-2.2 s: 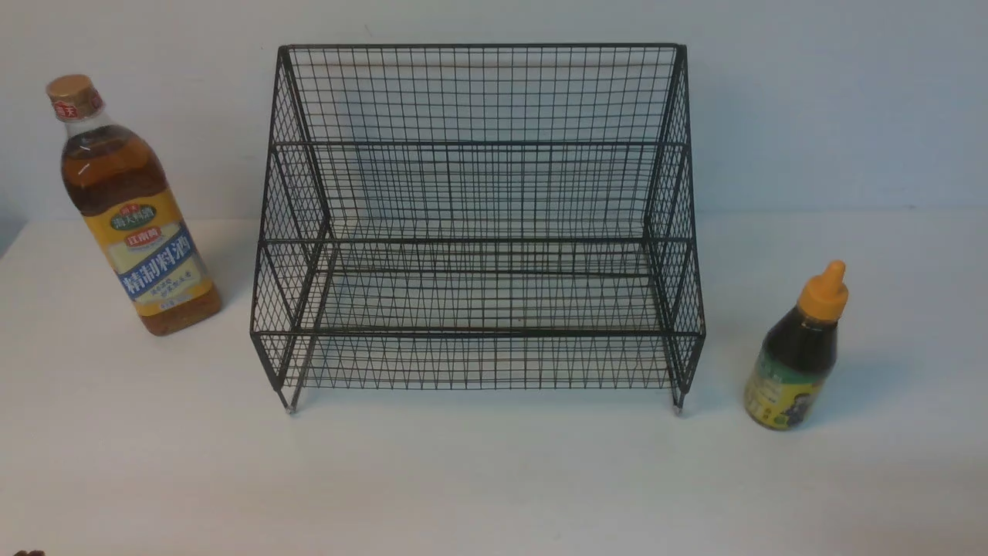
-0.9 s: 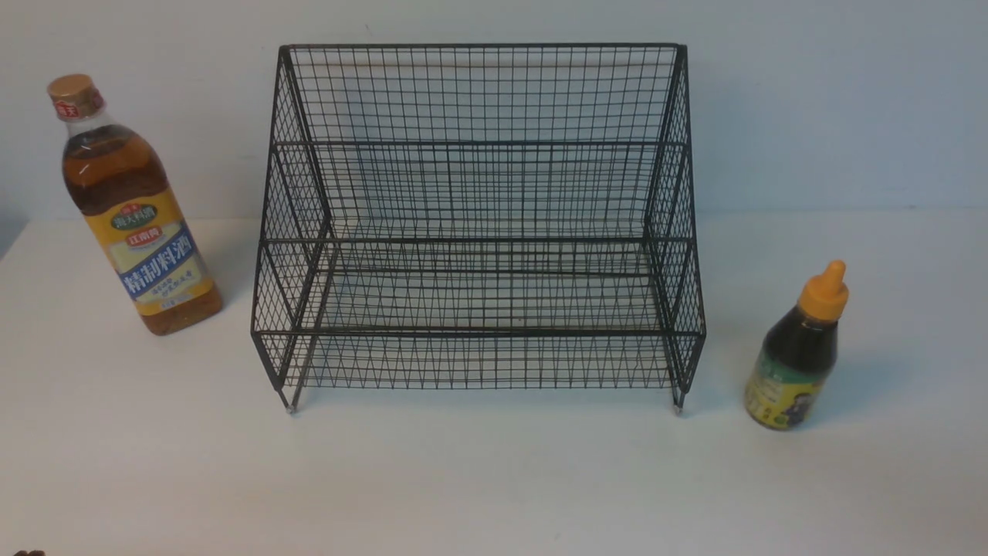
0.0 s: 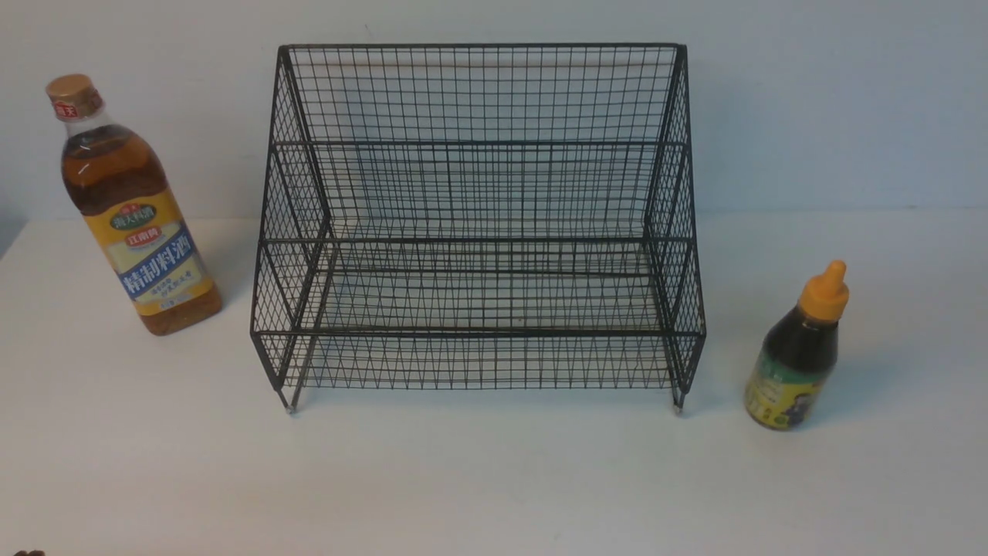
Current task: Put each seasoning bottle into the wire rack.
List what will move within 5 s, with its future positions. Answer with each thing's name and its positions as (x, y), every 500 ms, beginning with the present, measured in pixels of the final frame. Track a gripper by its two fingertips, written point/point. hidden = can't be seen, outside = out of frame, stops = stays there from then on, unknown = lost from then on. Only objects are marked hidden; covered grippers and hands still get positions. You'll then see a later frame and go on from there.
small dark sauce bottle with orange cap: (795, 351) (795, 351) (795, 351) (795, 351) (795, 351) (795, 351) (800, 353) (830, 274) (758, 189) (658, 110) (613, 123)
robot's right gripper: outside (946, 201)/(947, 201) (907, 214)/(907, 214) (846, 240)/(859, 236) (805, 274)/(876, 261) (779, 297)/(845, 285) (795, 292)/(832, 286) (827, 214)/(869, 205) (788, 16)/(836, 2) outside (587, 49)/(622, 39)

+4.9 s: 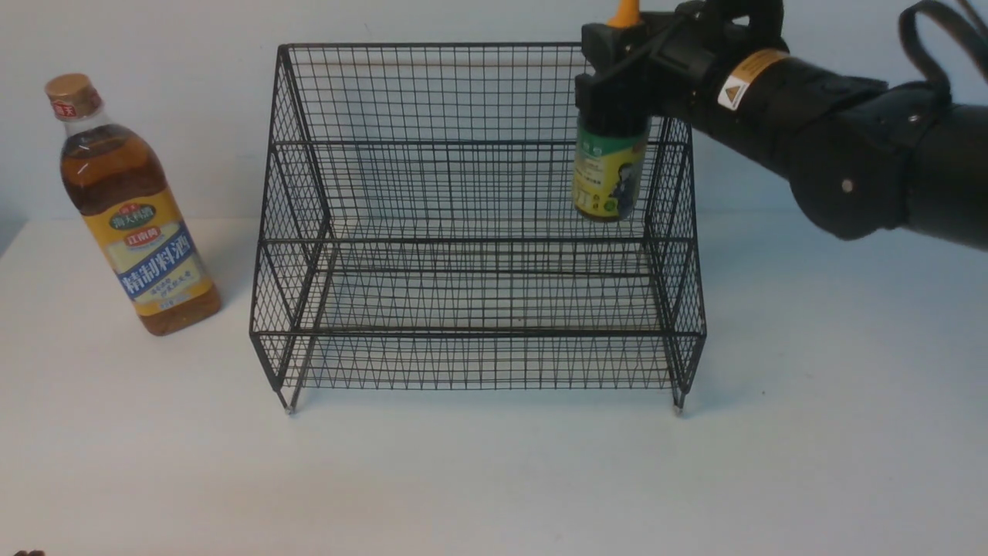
small dark sauce bottle with orange cap: (613, 113) (611, 164) (611, 222) (606, 238) stops
robot's right gripper: (592, 37)/(628, 26) (585, 96)/(618, 85) (593, 161)/(625, 153) (591, 172)/(629, 163) (582, 149)/(648, 136) outside outside outside outside outside outside

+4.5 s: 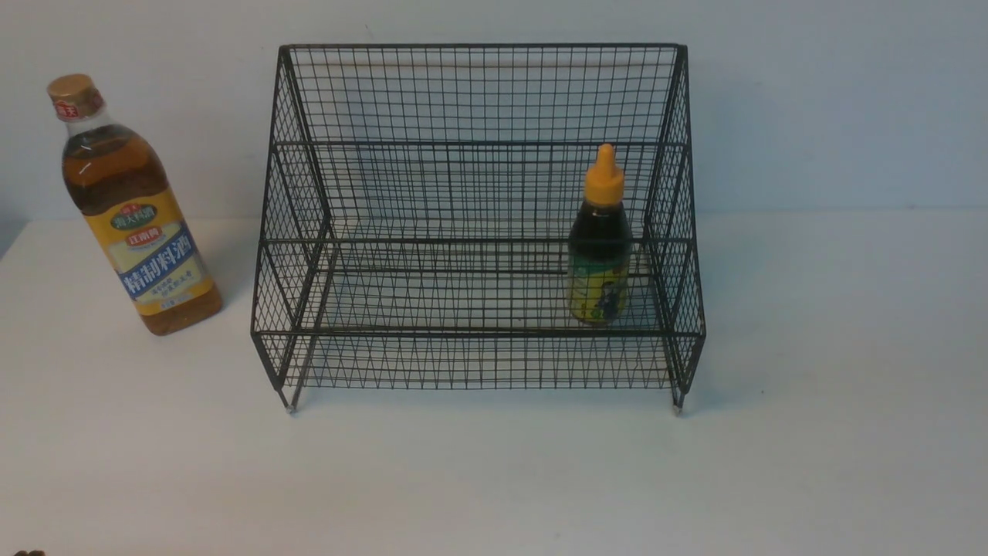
robot's left gripper: outside outside outside outside outside outside outside outside (26, 88)/(62, 89) outside/(64, 39) outside/(87, 46)

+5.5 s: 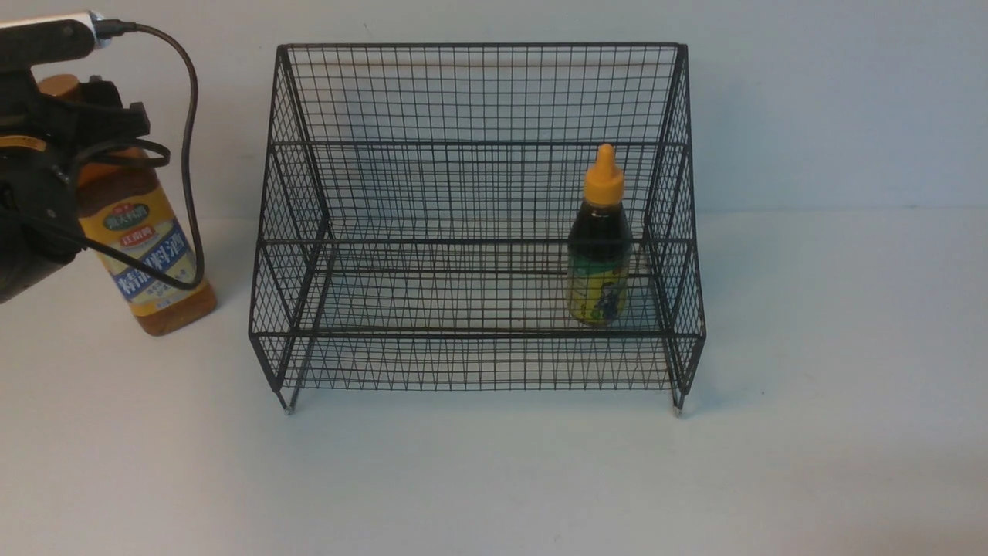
large amber cooking wine bottle: (130, 212) (125, 210) (103, 221) (71, 144) (219, 102) (339, 173) (367, 209) (374, 239) (383, 244) stops
robot's left gripper: (11, 95)/(89, 83) (65, 84)/(108, 85) (48, 67)/(94, 67) outside outside outside (353, 81)/(394, 87) (356, 121)/(395, 127) (349, 93)/(406, 98) outside/(302, 5) outside

